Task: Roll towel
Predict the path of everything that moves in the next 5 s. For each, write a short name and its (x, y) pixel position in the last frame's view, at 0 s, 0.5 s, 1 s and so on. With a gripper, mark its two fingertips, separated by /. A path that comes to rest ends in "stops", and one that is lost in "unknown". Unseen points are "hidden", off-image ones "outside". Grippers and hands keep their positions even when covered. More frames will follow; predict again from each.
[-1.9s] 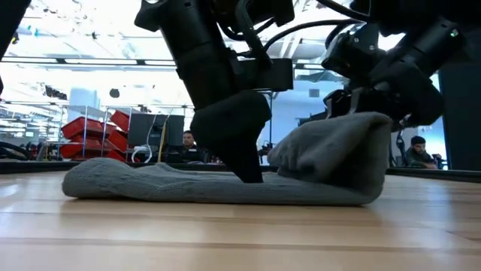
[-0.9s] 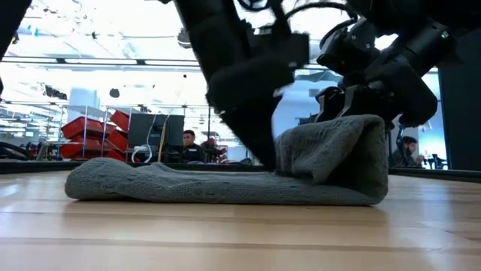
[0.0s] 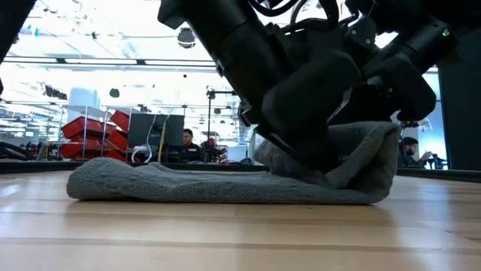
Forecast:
gray towel: (260, 175) (260, 175) (247, 174) (234, 172) (223, 172) (221, 173) (223, 177) (233, 176) (254, 176) (225, 181) (244, 186)
left gripper: (334, 174)/(318, 173) (347, 174)/(328, 173) (330, 173)/(312, 170) (312, 171)/(297, 168) (299, 168)/(286, 164) (299, 163)/(287, 162) (293, 168)/(287, 166) (279, 180)/(276, 176) (307, 174)/(302, 172) (292, 180)/(288, 177) (303, 184)/(306, 181)
right gripper: (322, 135)/(307, 136) (326, 137)/(311, 137) (316, 136)/(303, 136) (306, 136)/(296, 135) (300, 136)/(291, 135) (310, 139)/(300, 137) (333, 137)/(321, 134) (346, 137)/(336, 132) (389, 173)/(381, 166) (356, 127)/(353, 123) (318, 132)/(313, 128)

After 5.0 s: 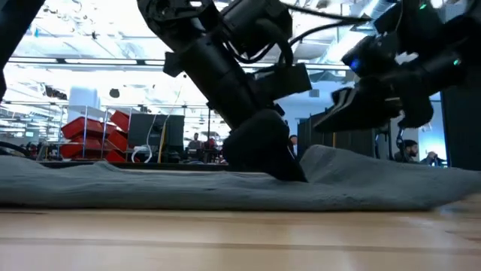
gray towel: (244, 186) (238, 188) (232, 190) (226, 192) (222, 194) (222, 194) (214, 193) (206, 190) (212, 187) (215, 185) (216, 184)
left gripper: (303, 184)/(306, 181) (296, 184)/(298, 181) (293, 184)/(296, 180) (297, 183)/(300, 175) (299, 182)/(303, 172) (298, 182)/(302, 172) (290, 163)/(294, 156) (278, 155)/(284, 148) (269, 176)/(273, 165) (249, 157)/(245, 150) (240, 129)/(225, 126)
right gripper: (318, 132)/(313, 128) (323, 128)/(318, 124) (329, 130)/(325, 126) (337, 142)/(333, 136) (340, 154)/(336, 149) (336, 169)/(332, 165) (353, 170)/(348, 167) (388, 161)/(384, 156) (399, 163)/(395, 158) (398, 158)/(395, 153) (403, 157)/(399, 152)

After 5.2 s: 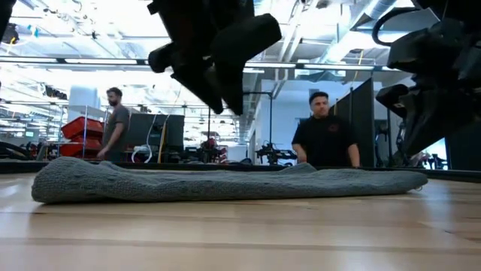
gray towel: (216, 184) (221, 182) (239, 179) (250, 178) (248, 179) (247, 179) (246, 179) (243, 178) (240, 178) (242, 177) (245, 174)
left gripper: (239, 115)/(219, 114) (179, 181)/(176, 178) (185, 151)/(182, 148) (163, 151)/(160, 147) (157, 150)/(154, 147) (233, 133)/(232, 129) (291, 177)/(291, 173) (289, 171)/(290, 168) (308, 156)/(309, 152) (302, 180)/(303, 177) (307, 180)/(306, 177)
right gripper: (406, 157)/(402, 152) (410, 158)/(407, 153) (373, 171)/(369, 166) (355, 182)/(350, 177) (360, 152)/(355, 147) (350, 118)/(346, 113) (337, 155)/(335, 151) (358, 170)/(355, 167) (380, 163)/(376, 158) (363, 180)/(358, 174) (349, 157)/(344, 152)

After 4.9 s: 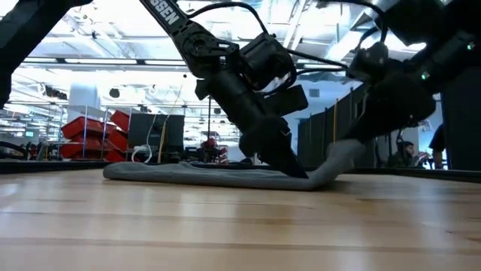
right gripper: (338, 151)/(334, 147) (390, 178)/(381, 172) (365, 170)/(357, 163) (340, 161)/(332, 154) (338, 162)/(332, 155) (373, 176)/(368, 171) (337, 148)/(331, 143) (344, 160)/(338, 154) (351, 165)/(344, 158) (353, 166)/(346, 160) (335, 155)/(329, 148)

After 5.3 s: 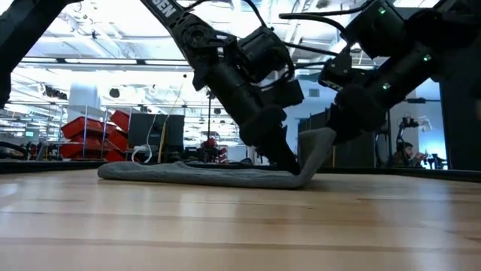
gray towel: (227, 172) (224, 169) (218, 171) (212, 174) (210, 175) (211, 175) (213, 174) (210, 175) (206, 175) stops
left gripper: (298, 175)/(298, 172) (259, 143)/(261, 139) (274, 154)/(274, 151) (289, 165)/(286, 162) (282, 178)/(280, 175) (284, 178)/(282, 175) (285, 178)/(282, 175) (285, 178)/(283, 175) (286, 178)/(283, 175) (285, 178)/(277, 174) (284, 178)/(268, 173)
right gripper: (325, 148)/(319, 142) (312, 138)/(308, 132) (298, 151)/(295, 146) (285, 164)/(282, 160) (280, 162)/(277, 158) (283, 163)/(280, 159) (296, 149)/(293, 146) (294, 163)/(291, 160) (284, 172)/(281, 169) (284, 170)/(281, 166) (281, 161)/(278, 158)

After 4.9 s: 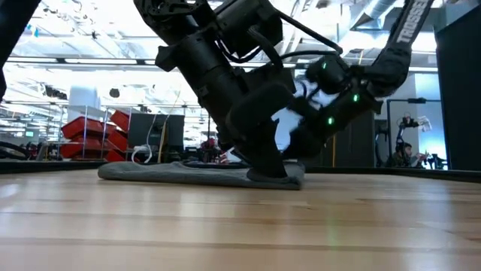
gray towel: (206, 175) (205, 175) (203, 175) (205, 174) (206, 174) (206, 174) (209, 174) (212, 174) (219, 173) (222, 172) (224, 174)
left gripper: (284, 178)/(269, 173) (281, 178)/(264, 173) (284, 177)/(270, 172) (276, 170)/(269, 166) (260, 161)/(260, 157) (268, 161)/(270, 158) (269, 165)/(271, 162) (266, 170)/(269, 166) (270, 175)/(272, 170) (273, 176)/(275, 171) (276, 177)/(277, 172)
right gripper: (283, 160)/(280, 157) (276, 165)/(273, 161) (278, 144)/(275, 141) (299, 146)/(295, 142) (325, 179)/(320, 174) (326, 186)/(322, 181) (324, 186)/(319, 180) (322, 185)/(317, 180) (313, 180)/(307, 175) (306, 169)/(299, 164) (327, 184)/(319, 179)

